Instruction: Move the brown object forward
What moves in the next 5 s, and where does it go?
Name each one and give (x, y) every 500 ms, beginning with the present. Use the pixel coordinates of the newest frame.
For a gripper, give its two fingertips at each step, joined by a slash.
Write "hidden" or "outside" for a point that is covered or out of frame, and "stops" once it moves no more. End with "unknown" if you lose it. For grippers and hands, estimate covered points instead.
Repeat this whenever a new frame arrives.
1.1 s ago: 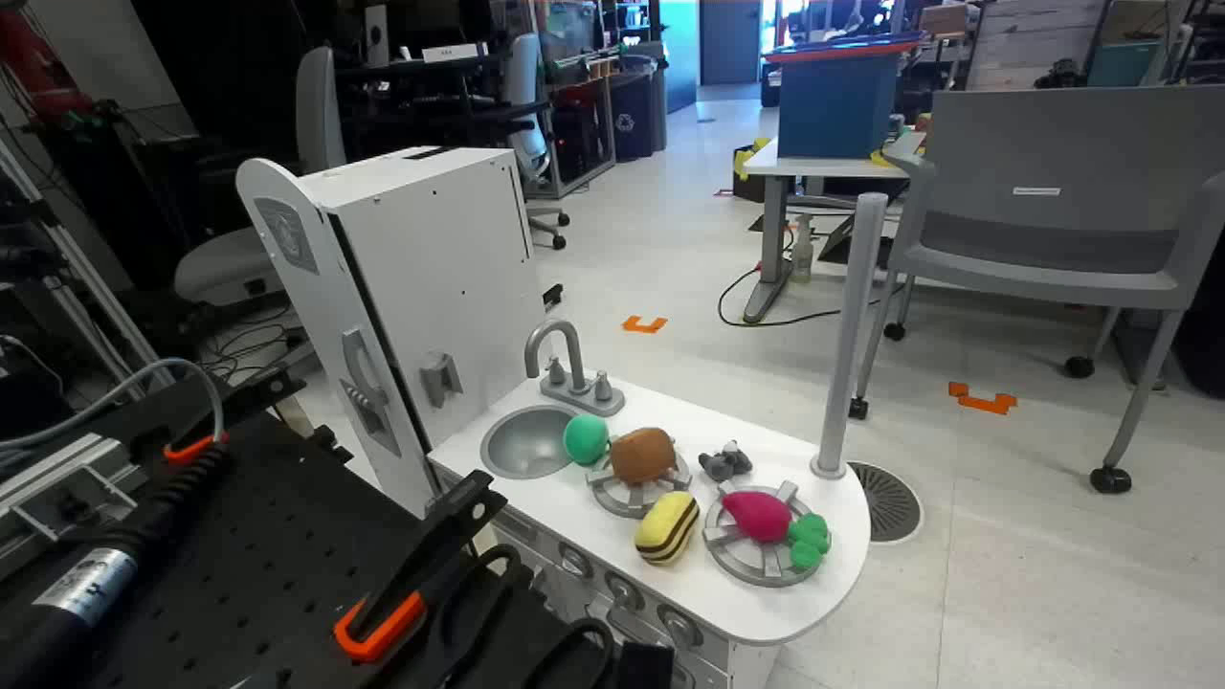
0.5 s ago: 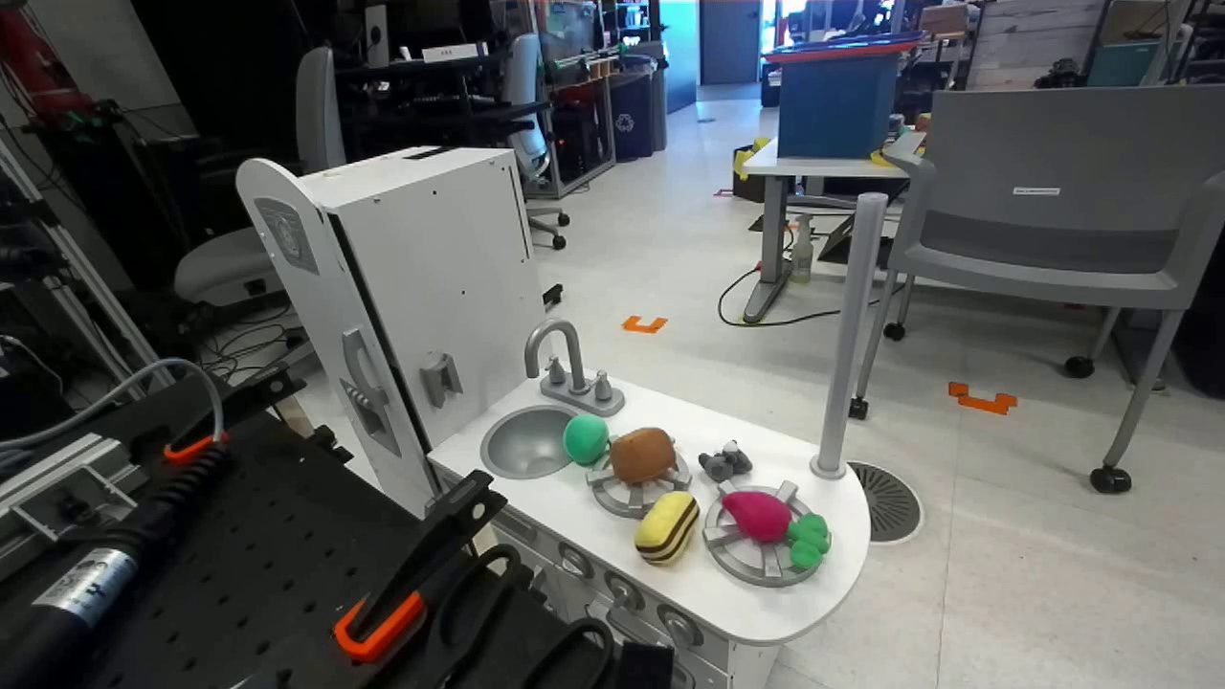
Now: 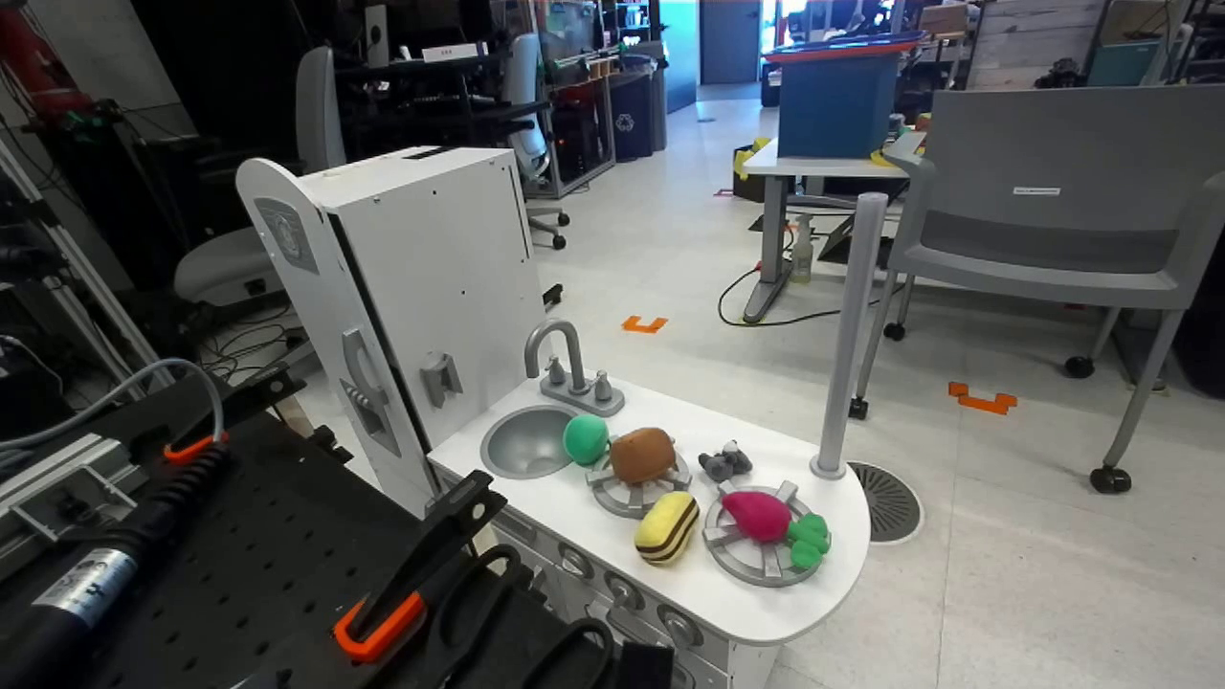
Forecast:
brown plush toy: (641, 454) (641, 454) (641, 454) (641, 454) (641, 453) (643, 445) (640, 437) (626, 467) (601, 493) (580, 499) (581, 503)
gripper: (391, 5)/outside (593, 282)/(514, 270) (656, 389)/(593, 371) (681, 419)/(624, 401) (686, 454)/(632, 434) (675, 453)/(645, 441) (663, 439)/(649, 433) (652, 473)/(636, 467) (615, 507)/(599, 501) (600, 503)/(584, 497) (616, 507)/(581, 497)

